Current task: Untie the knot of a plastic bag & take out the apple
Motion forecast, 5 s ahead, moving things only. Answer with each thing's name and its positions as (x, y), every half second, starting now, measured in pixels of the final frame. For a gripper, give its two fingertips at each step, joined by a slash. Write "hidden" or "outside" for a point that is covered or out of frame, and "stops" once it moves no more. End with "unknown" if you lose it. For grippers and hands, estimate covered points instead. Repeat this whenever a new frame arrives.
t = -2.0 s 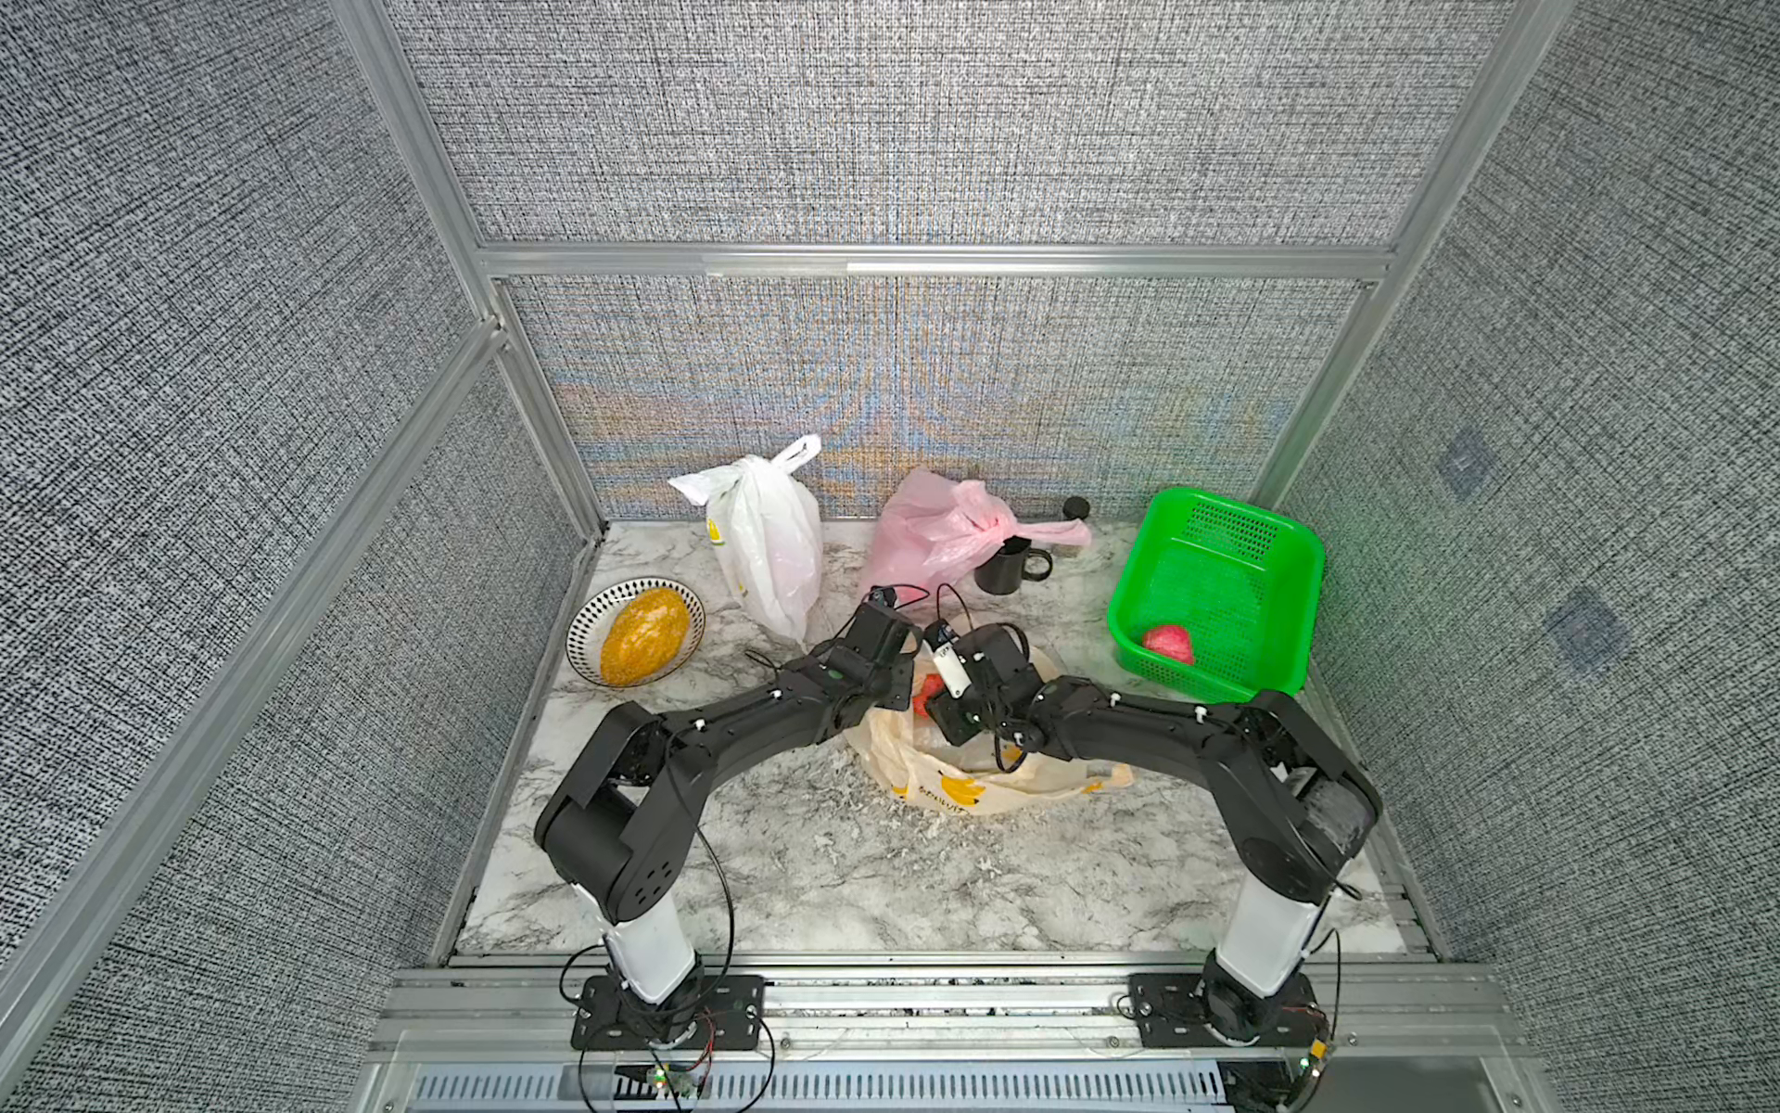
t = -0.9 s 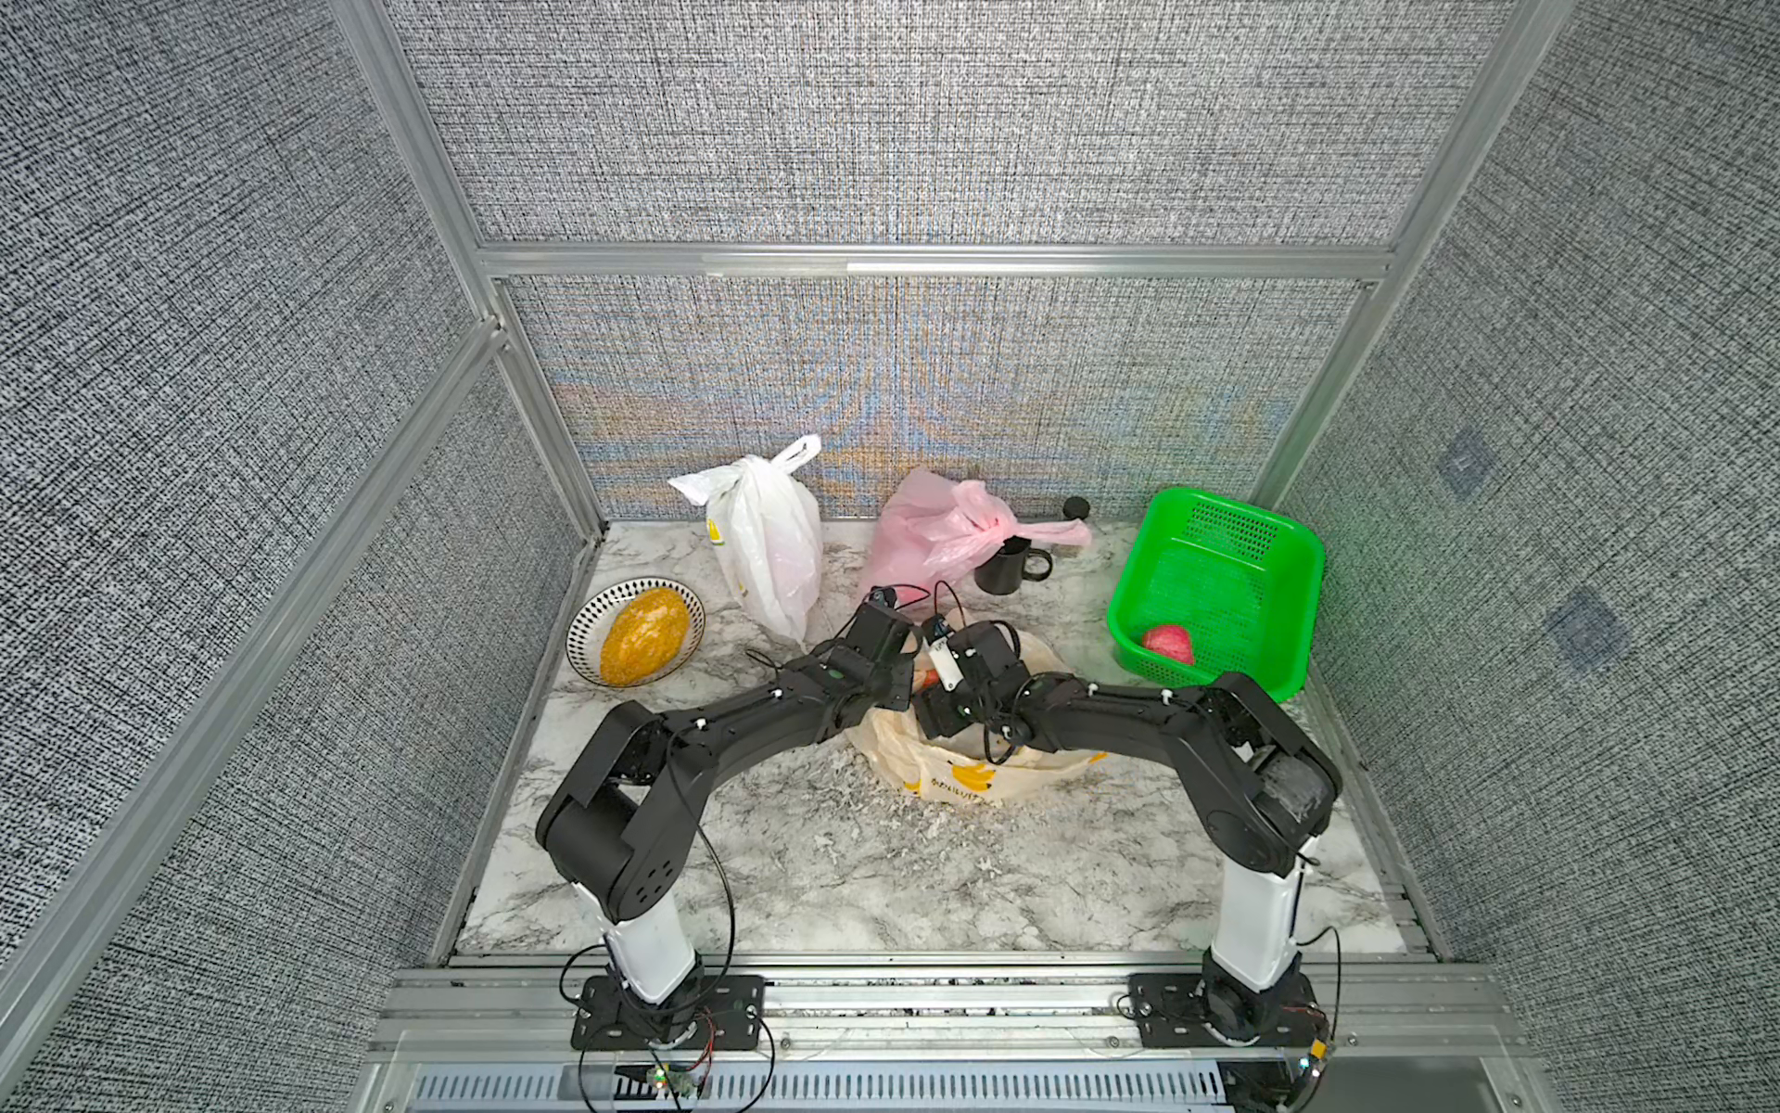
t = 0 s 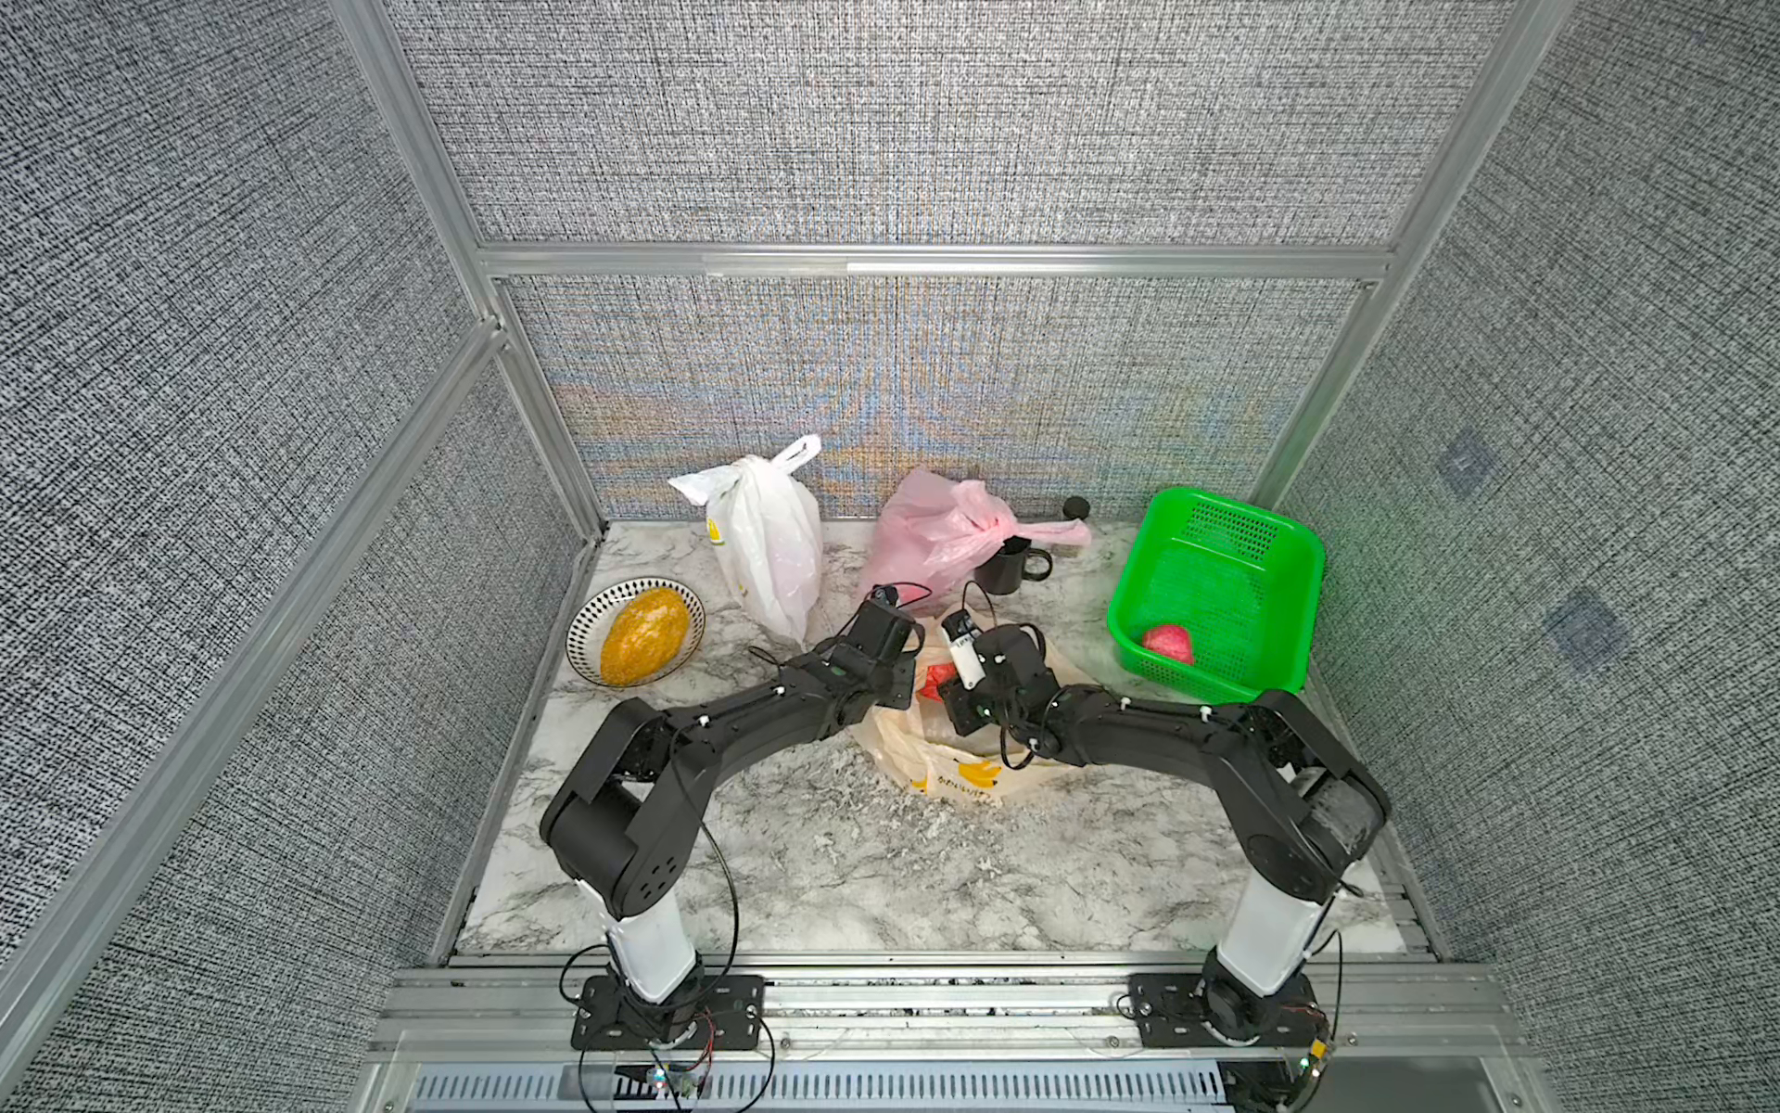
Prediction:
beige plastic bag: (968, 715) (968, 715) (972, 699) (973, 690) stops
red apple: (940, 684) (932, 684) hidden hidden hidden (940, 679) (959, 643) (1094, 574) (1184, 568) (1194, 586) (1191, 599)
robot's right gripper: (940, 688)/(952, 682) (928, 676)/(950, 665) (905, 670)/(945, 650) (896, 672)/(934, 653) (912, 669)/(926, 662) (932, 687)/(948, 679) (950, 664)/(967, 655) (1085, 573)/(1105, 575) (1184, 571)/(1202, 580) (1192, 584)/(1209, 594) (1183, 593)/(1210, 609)

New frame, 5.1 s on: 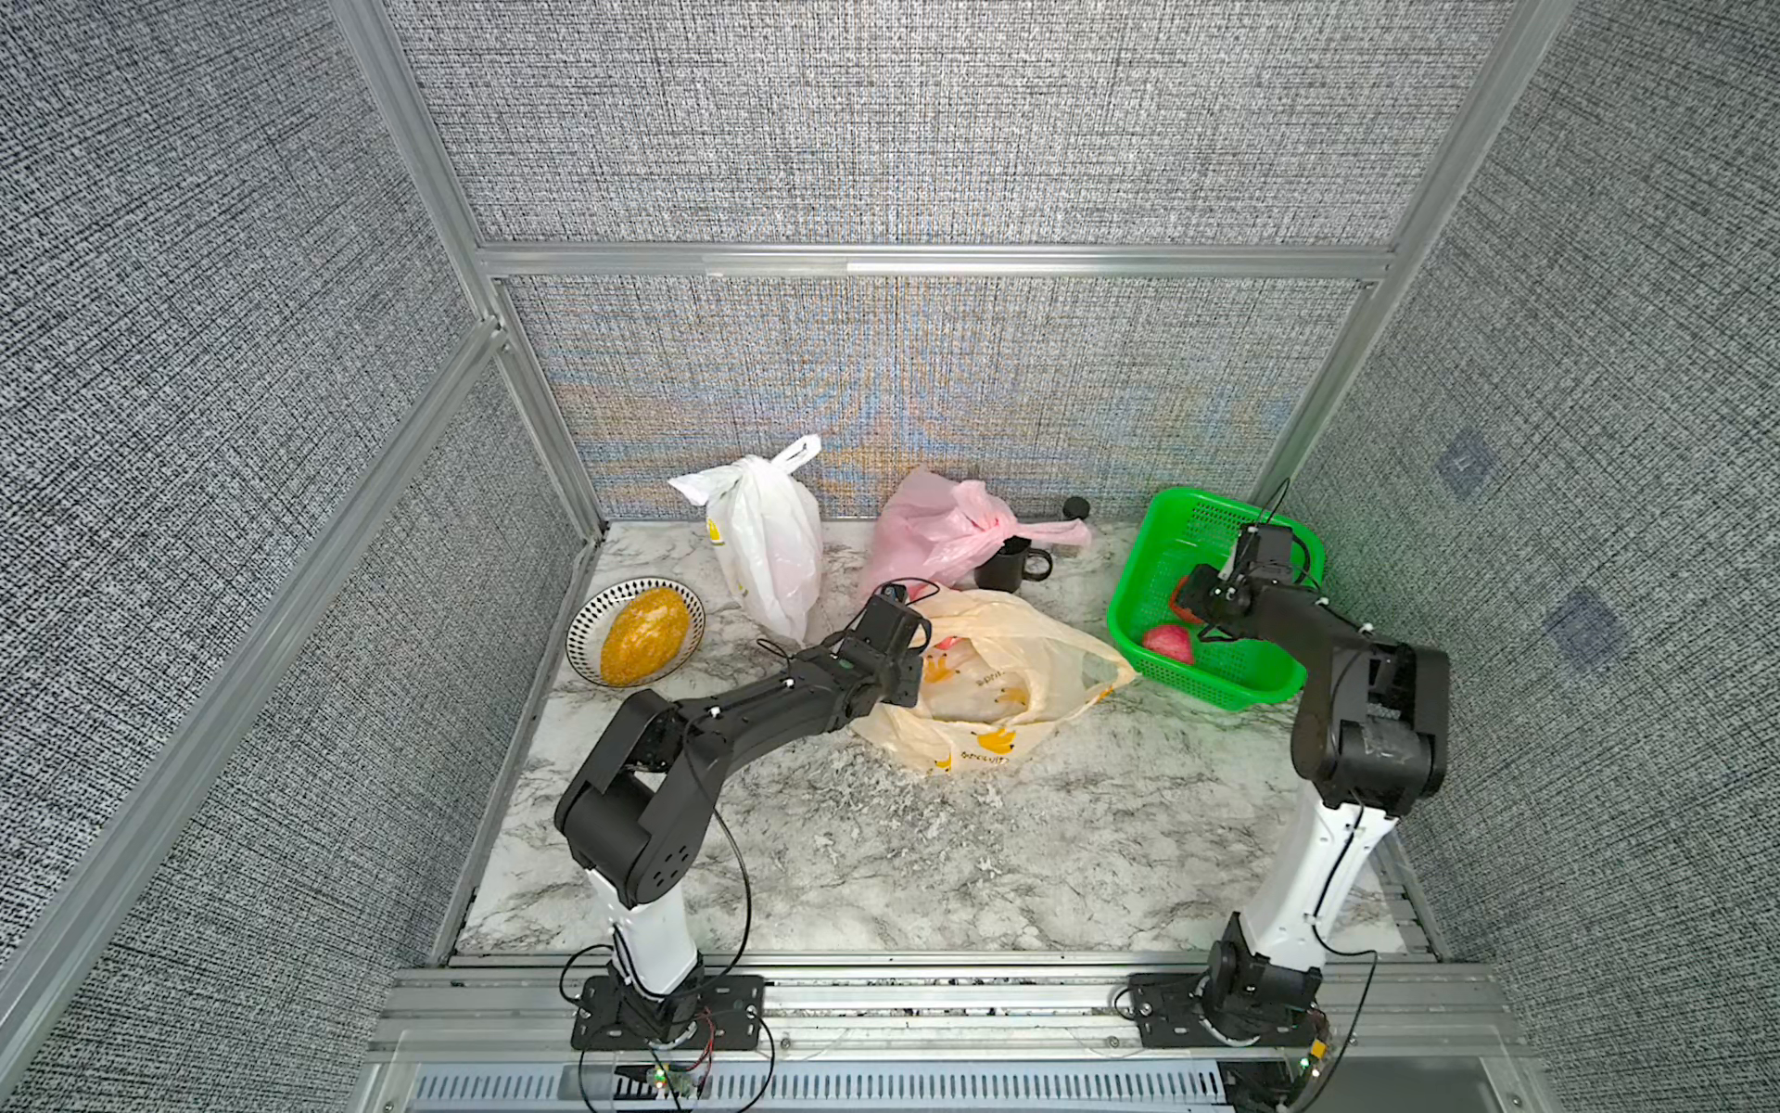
pinkish-red apple: (943, 646) (943, 646) (943, 646) (948, 640) hidden hidden hidden hidden (941, 635) (958, 627) (1012, 600)
robot's right gripper: (1182, 589)/(1213, 607) (1190, 562)/(1225, 581) (1054, 581)/(1091, 583) (941, 672)/(970, 662) (924, 642)/(977, 630) (919, 618)/(973, 611) (913, 601)/(959, 597) (923, 602)/(955, 598) (933, 640)/(964, 633) (946, 628)/(975, 622) (996, 583)/(1023, 581)

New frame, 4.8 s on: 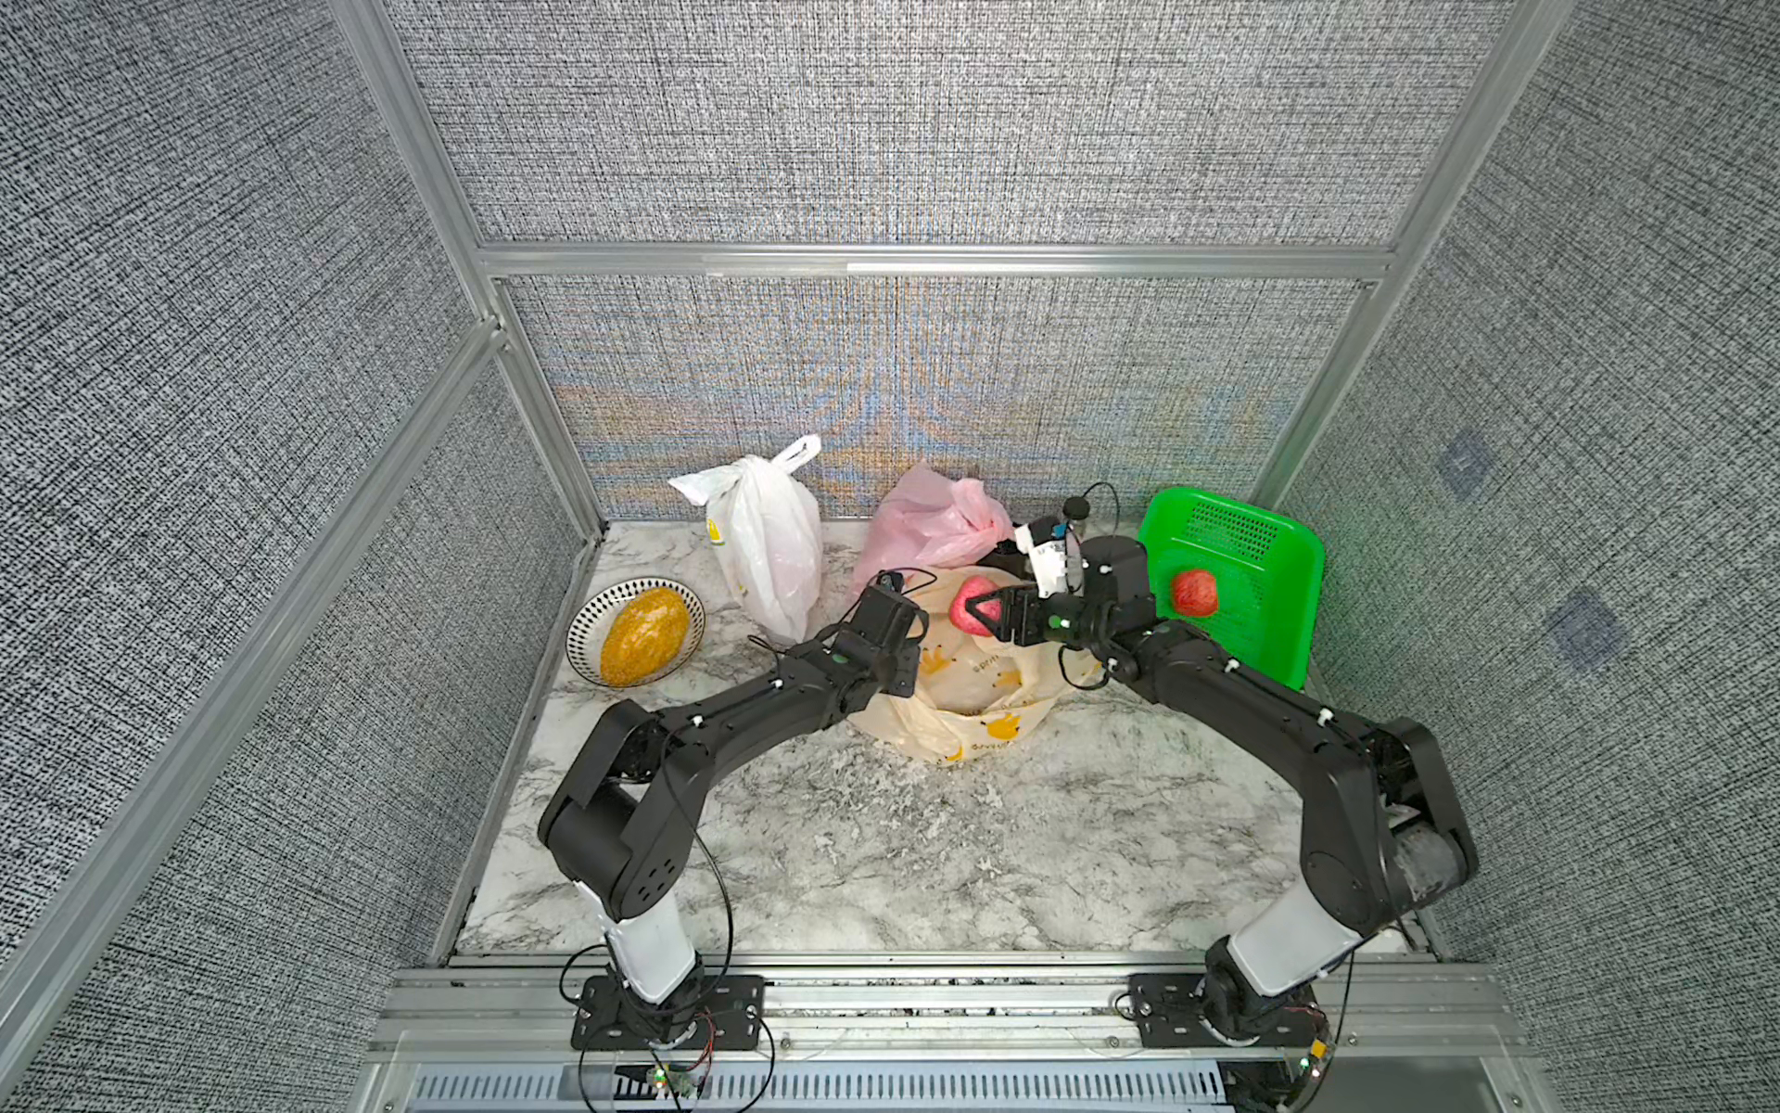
beige plastic bag: (976, 665) (976, 665) (976, 665) (976, 665) (976, 665) (976, 665) (976, 665) (976, 665) (976, 667) (967, 679) (865, 758)
pinkish-red apple: (976, 607) (1065, 589) (1153, 571) (1166, 583) (1160, 602) (1163, 604) (1163, 604) (1163, 604) (1163, 604) hidden hidden
robot's left gripper: (889, 655)/(896, 656) (880, 639)/(905, 643) (883, 629)/(916, 636) (889, 636)/(925, 644) (890, 638)/(928, 647) (887, 643)/(926, 652) (880, 652)/(920, 661) (878, 653)/(917, 662) (969, 622)/(1006, 634) (1017, 640)/(1050, 649) (892, 733)/(927, 736)
robot's right gripper: (969, 602)/(997, 599) (1070, 549)/(1101, 553) (1157, 551)/(1192, 565) (1159, 572)/(1192, 586) (1152, 569)/(1201, 591) (1133, 544)/(1173, 564) (1088, 577)/(1097, 598) (1060, 598)/(1059, 612) (1054, 567)/(1082, 574) (1076, 575)/(1116, 579) (1075, 575)/(1111, 578)

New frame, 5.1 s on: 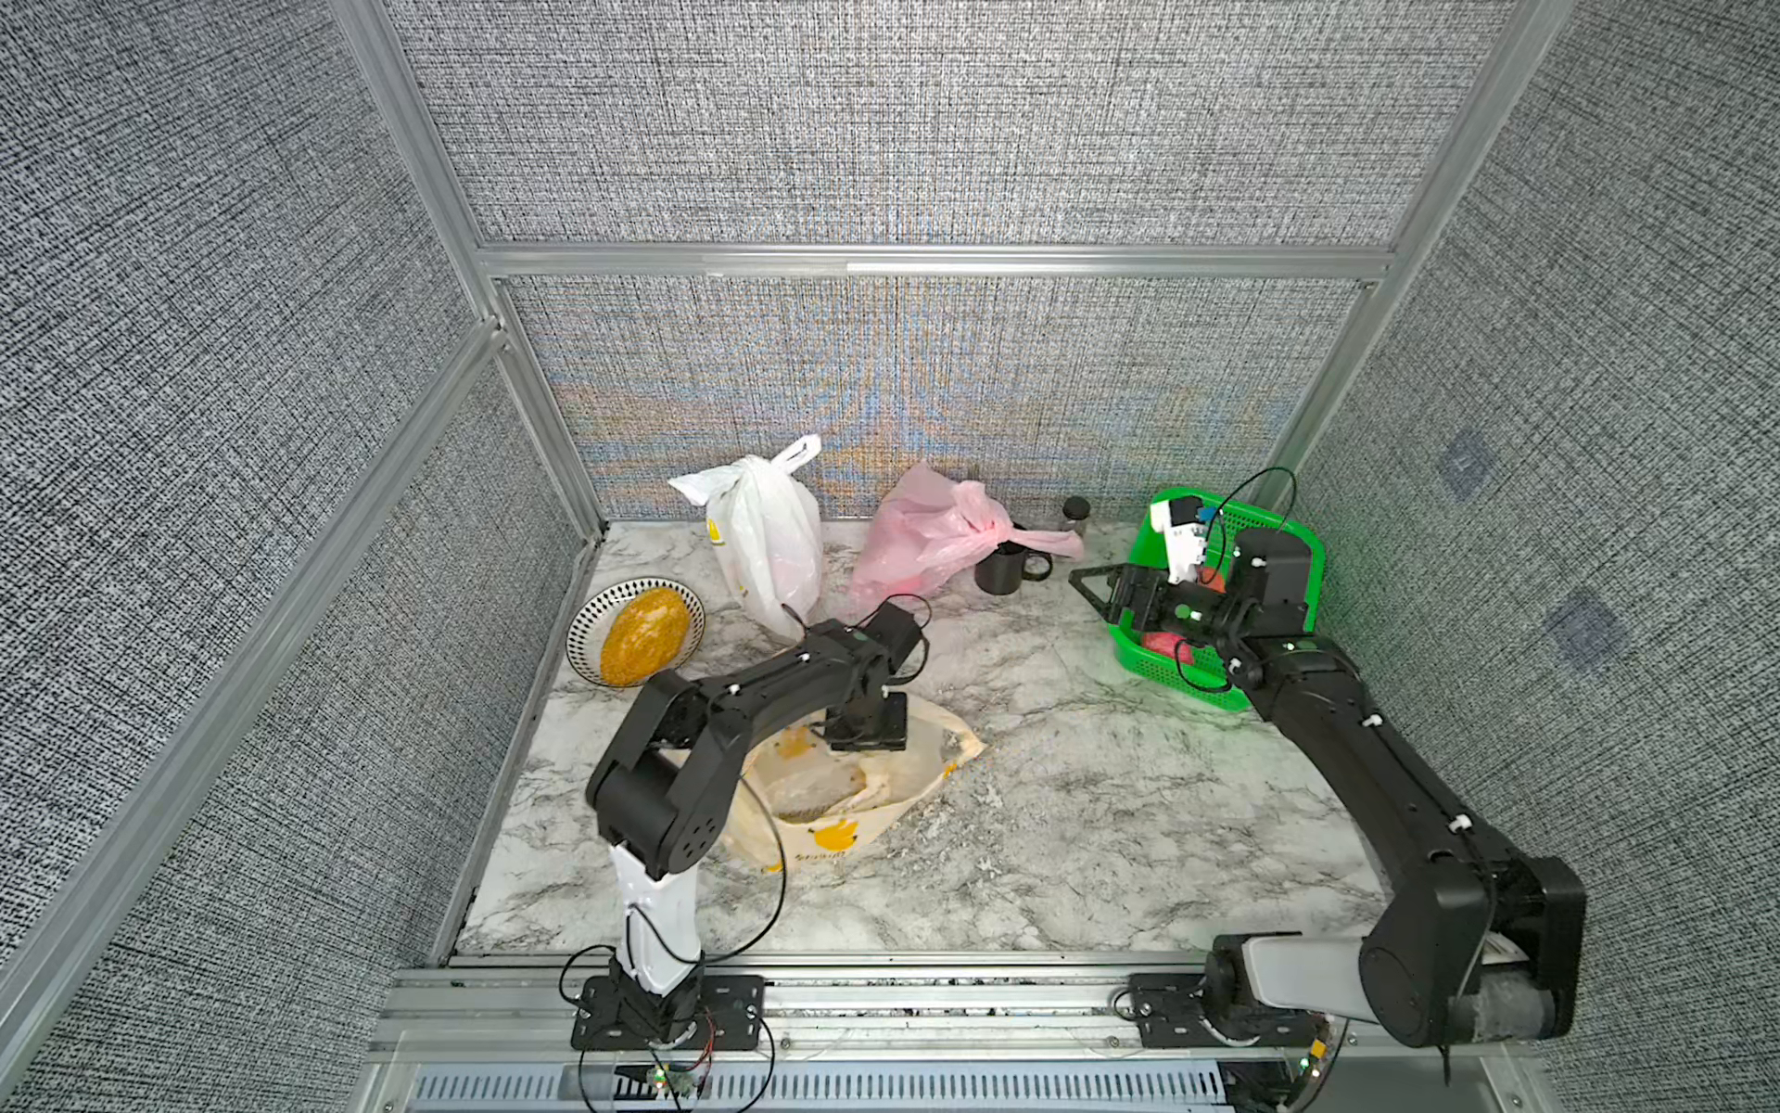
beige plastic bag: (840, 776) (751, 804) (751, 804) (687, 824) (598, 829) stops
robot's left gripper: (859, 748)/(895, 748) (762, 703)/(804, 691) (941, 670)/(980, 676) (815, 737)/(851, 731) (703, 717)/(742, 702) (835, 620)/(883, 624) (931, 559)/(969, 583) (939, 546)/(953, 556) (940, 557)/(948, 563) (926, 602)/(959, 630) (933, 553)/(963, 579)
robot's right gripper: (1071, 575)/(1107, 578) (1053, 584)/(1089, 585) (1046, 584)/(1082, 584) (1050, 585)/(1088, 585) (1047, 587)/(1085, 588) (1041, 582)/(1079, 584) (1047, 576)/(1085, 579) (1050, 573)/(1085, 578) (1051, 576)/(1084, 580) (1035, 579)/(1069, 578) (1034, 577)/(1070, 576)

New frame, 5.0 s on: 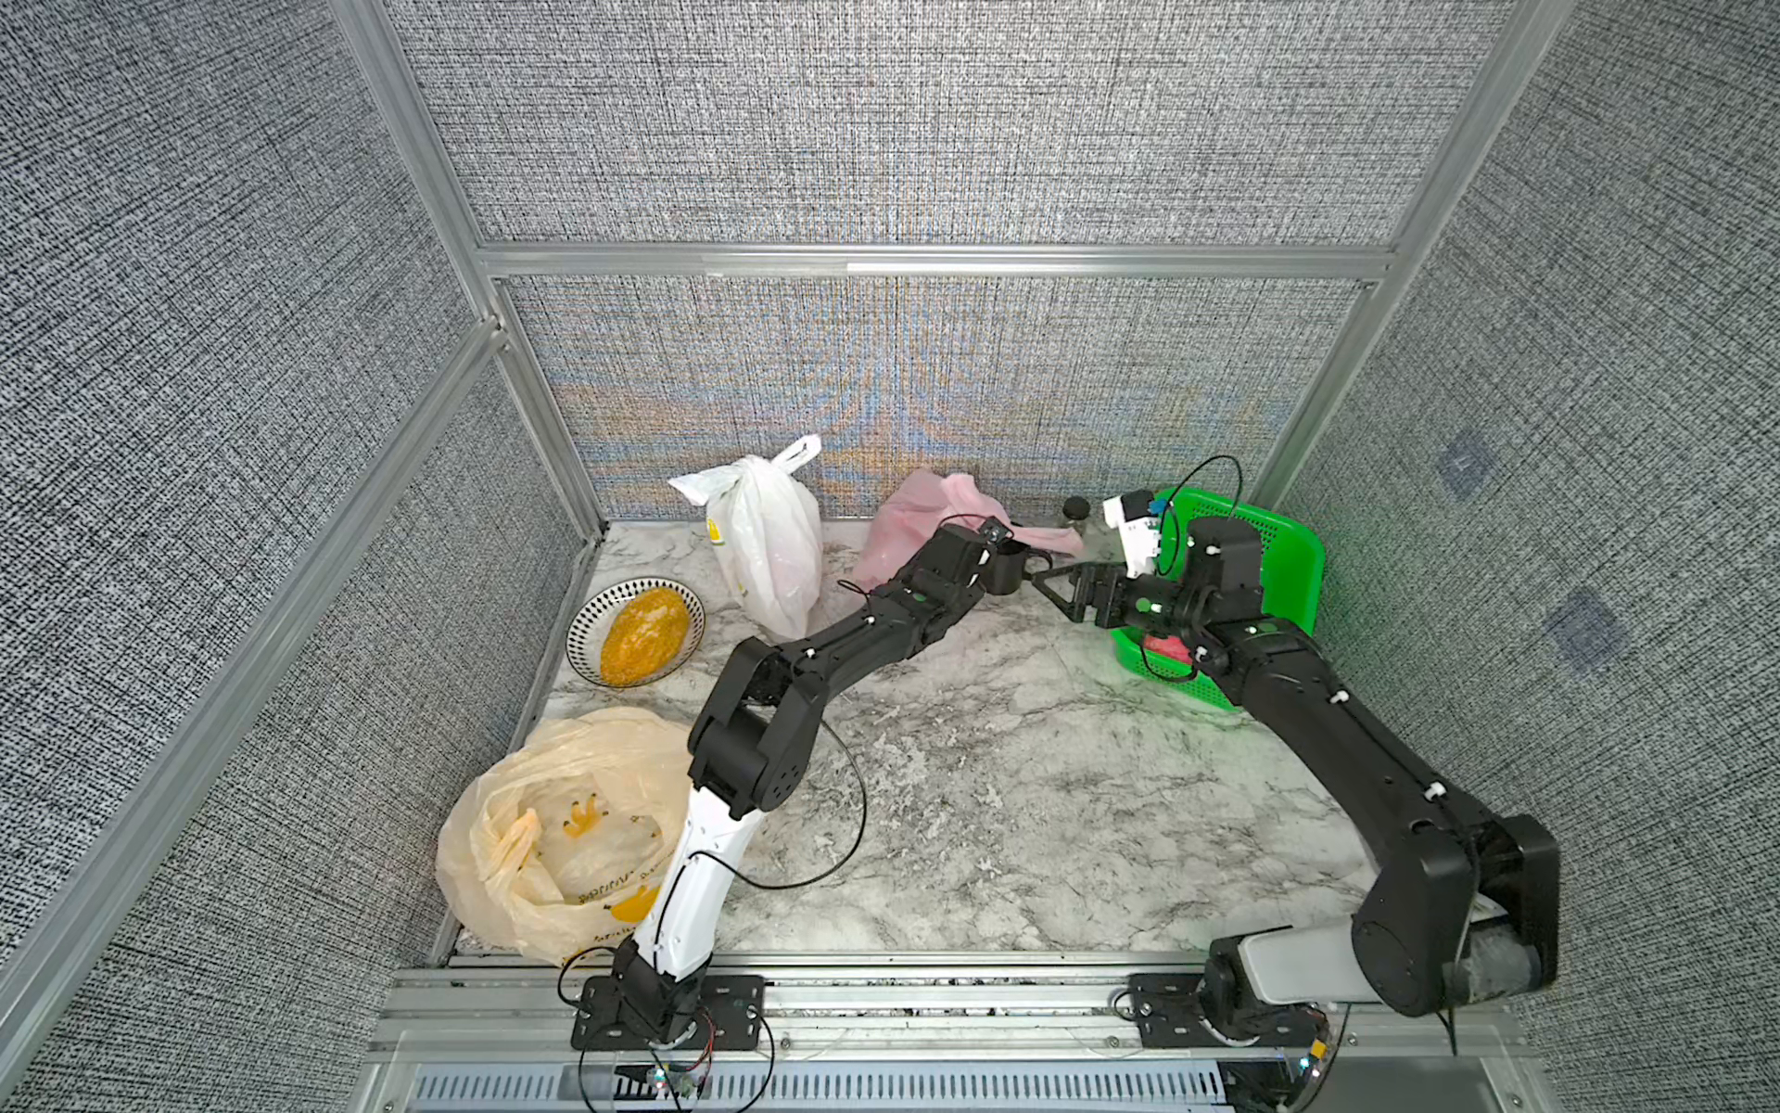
pink plastic bag: (937, 537) (940, 542) (951, 553) (951, 563) (951, 574) stops
robot's left gripper: (933, 553)/(963, 579) (932, 554)/(934, 555) (935, 568)/(936, 569) (948, 621)/(950, 623) (952, 623)/(956, 626) (883, 530)/(884, 529) (858, 523)/(858, 522) (858, 516)/(855, 502) stops
robot's right gripper: (1034, 577)/(1070, 576) (1036, 577)/(1070, 577) (1038, 576)/(1071, 575) (1031, 579)/(1064, 577) (1008, 576)/(1052, 573) (1008, 555)/(1056, 552) (1006, 558)/(1053, 555) (1003, 561)/(1050, 558) (1002, 560)/(1049, 556) (992, 547)/(1042, 539) (983, 545)/(1034, 535)

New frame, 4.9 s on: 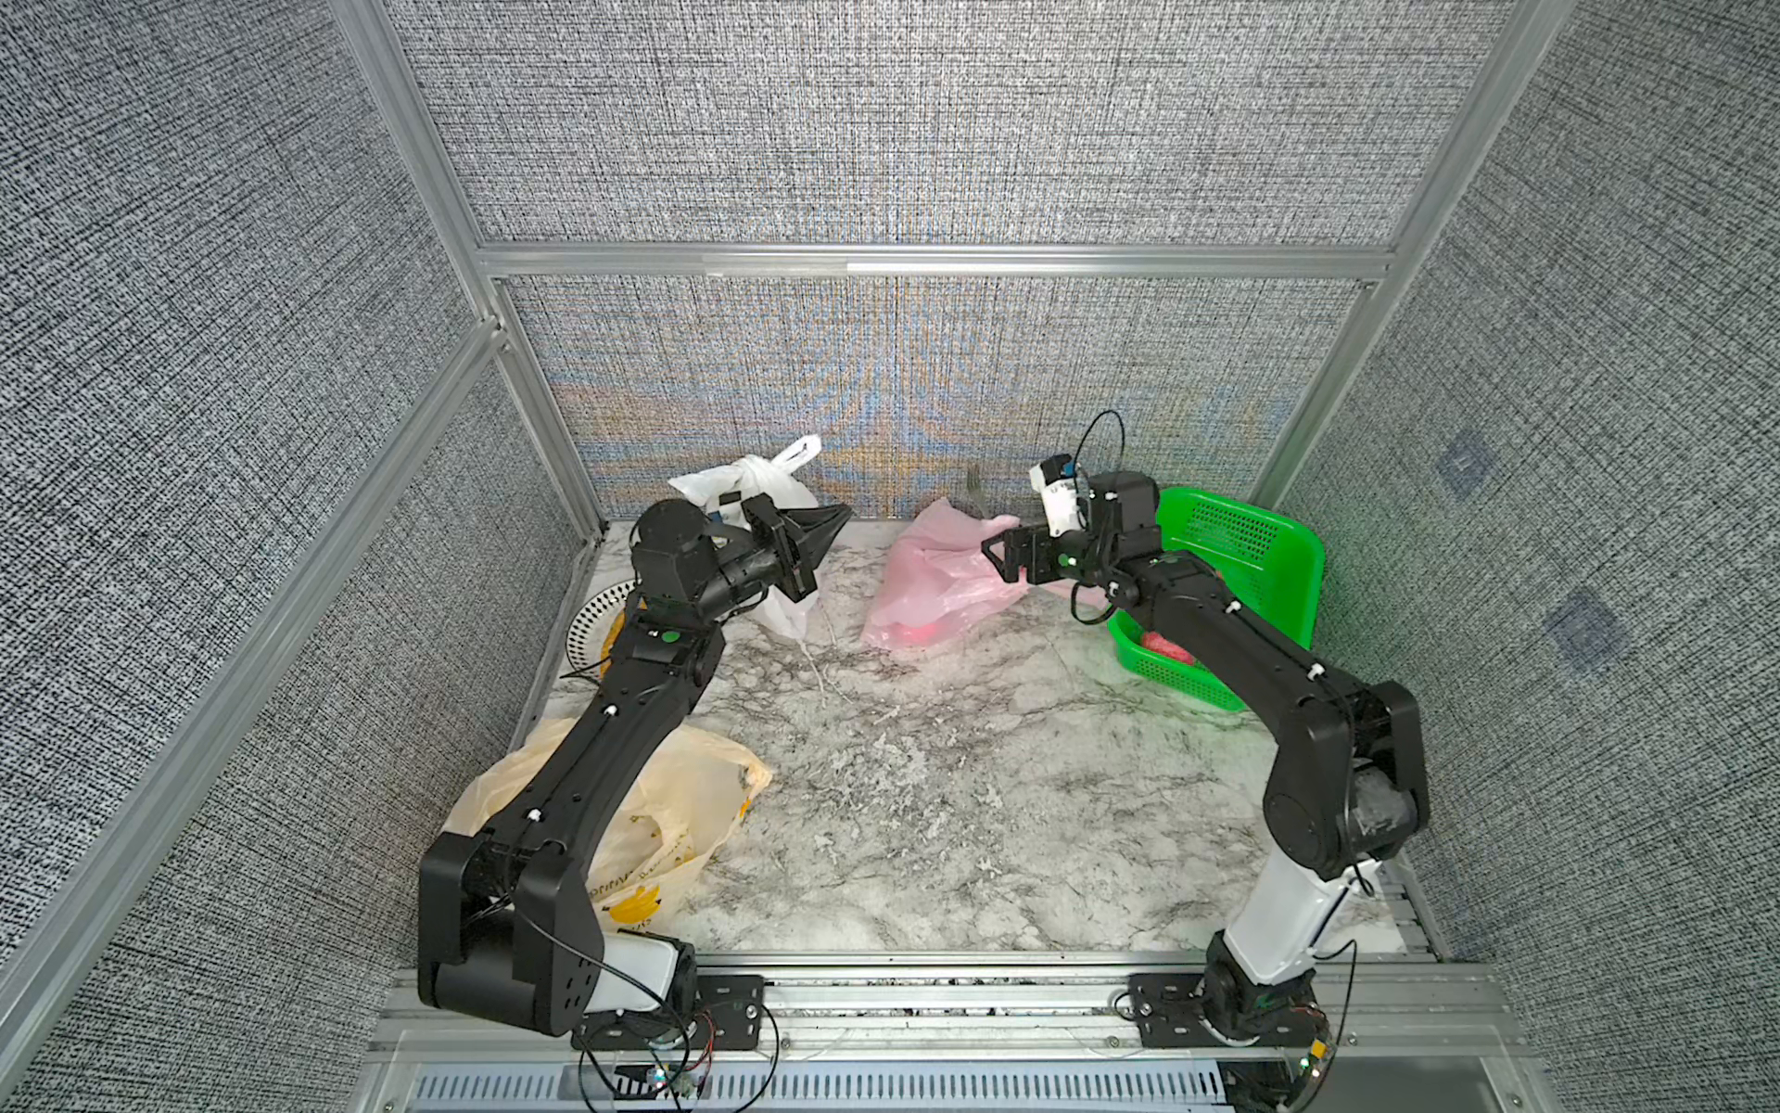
pink plastic bag: (946, 579) (946, 579) (946, 579) (957, 583) (966, 592) (957, 615) (963, 622) (978, 614) (981, 615) (979, 629) (976, 643)
robot's left gripper: (848, 510)/(847, 508) (842, 508)/(842, 507) (840, 505)/(840, 504) (834, 511)/(834, 510) (828, 518)/(828, 517) (846, 535)/(849, 529) (945, 622)/(978, 624) (990, 646)/(1023, 672) (1011, 637)/(1038, 665) (1004, 640)/(1006, 641) (962, 636)/(964, 636)
robot's right gripper: (984, 545)/(1035, 535) (979, 539)/(1031, 530) (975, 539)/(1028, 529) (1008, 520)/(1011, 519) (1019, 524)/(1020, 524) (982, 548)/(983, 548) (964, 555)/(987, 552) (1011, 541)/(1045, 540) (1075, 538)/(1110, 542) (1090, 542)/(1123, 549) (1056, 562)/(1087, 567)

